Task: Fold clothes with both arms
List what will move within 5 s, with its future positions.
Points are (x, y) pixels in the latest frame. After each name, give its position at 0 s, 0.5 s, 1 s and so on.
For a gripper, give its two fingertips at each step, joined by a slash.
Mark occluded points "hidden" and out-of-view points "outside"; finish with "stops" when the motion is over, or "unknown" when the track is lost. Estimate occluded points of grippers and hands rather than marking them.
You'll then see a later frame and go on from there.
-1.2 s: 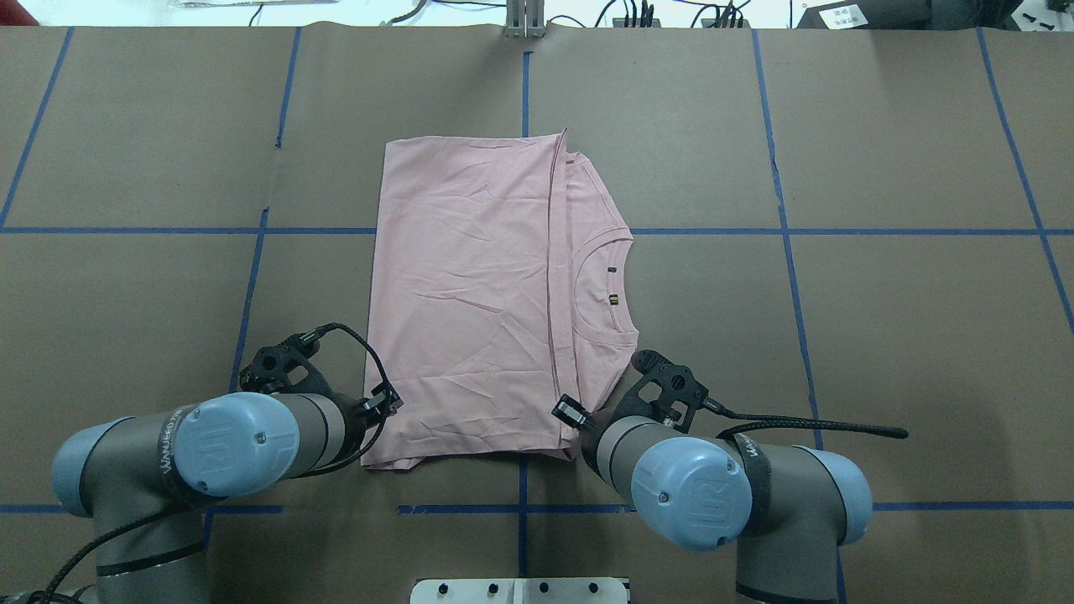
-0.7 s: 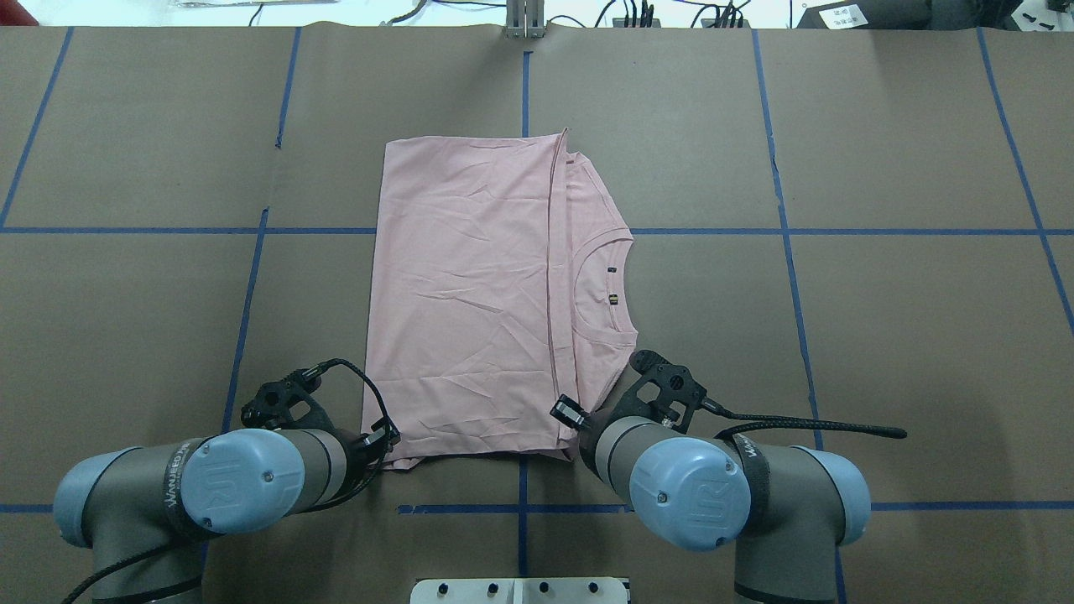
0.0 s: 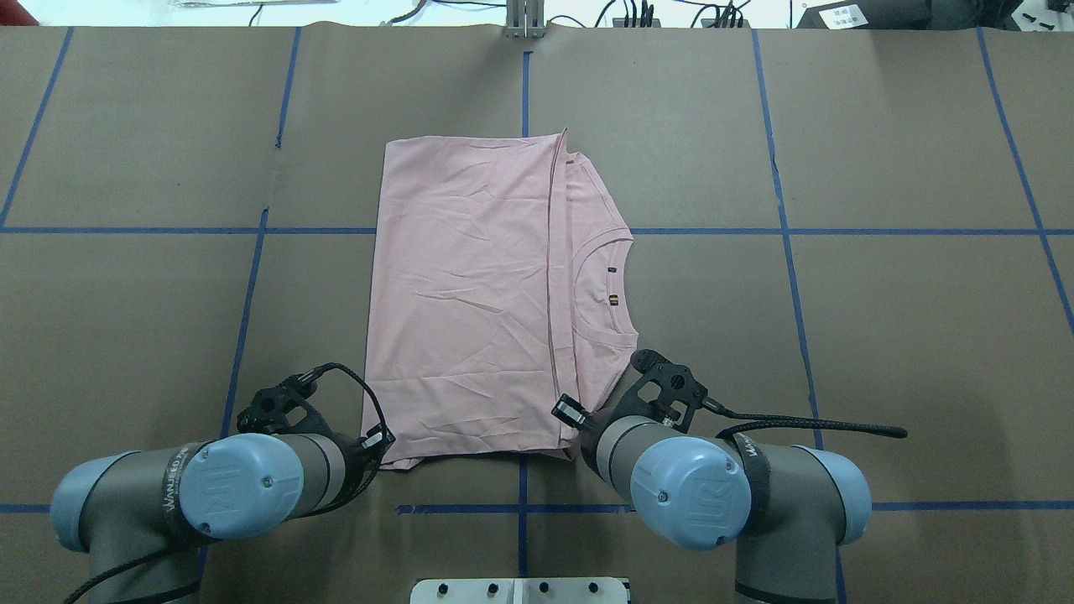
pink shirt: (492, 297) (504, 327) (522, 352) (523, 337) (520, 315) (517, 293) (517, 284) stops
robot's left gripper: (368, 462)/(376, 456) (376, 487)/(376, 486) (382, 499)/(382, 499) (403, 304)/(403, 304) (388, 239)/(389, 239) (382, 226)/(382, 226) (369, 183)/(382, 176) (307, 140)/(337, 127) (135, 115)/(170, 112) outside outside
robot's right gripper: (579, 420)/(581, 421) (604, 440)/(605, 442) (640, 450)/(642, 451) (607, 284)/(609, 285) (599, 223)/(601, 225) (586, 201)/(589, 203) (579, 144)/(600, 164) (645, 74)/(691, 110) (826, 80)/(880, 99) (1005, 104)/(1069, 104) (1059, 148)/outside

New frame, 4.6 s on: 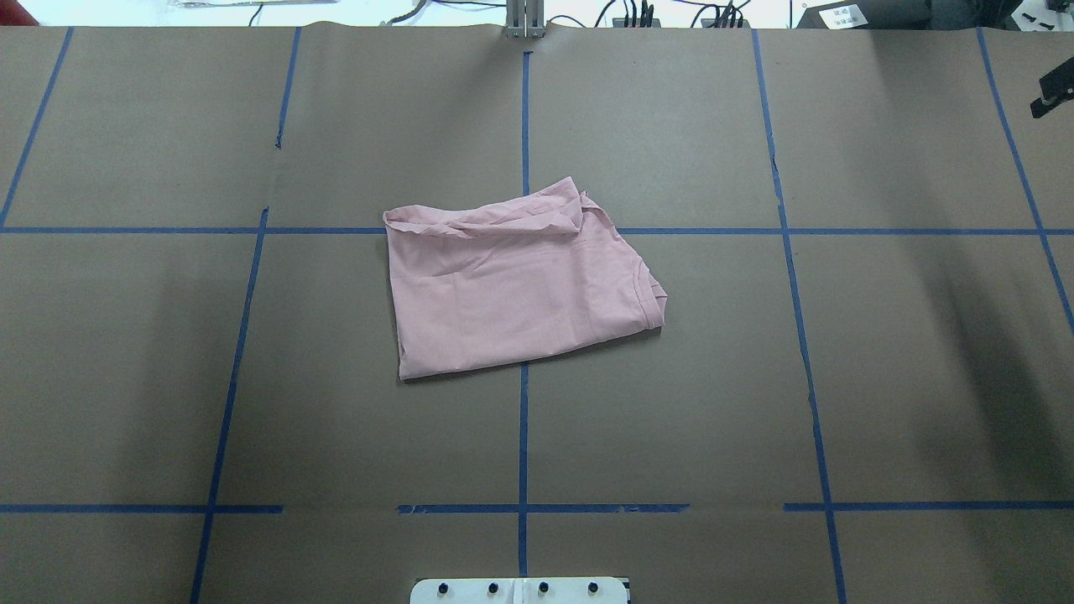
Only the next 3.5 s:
robot's right gripper: (1036, 117)/outside (1056, 150)/outside (1064, 164)/outside outside outside outside outside outside

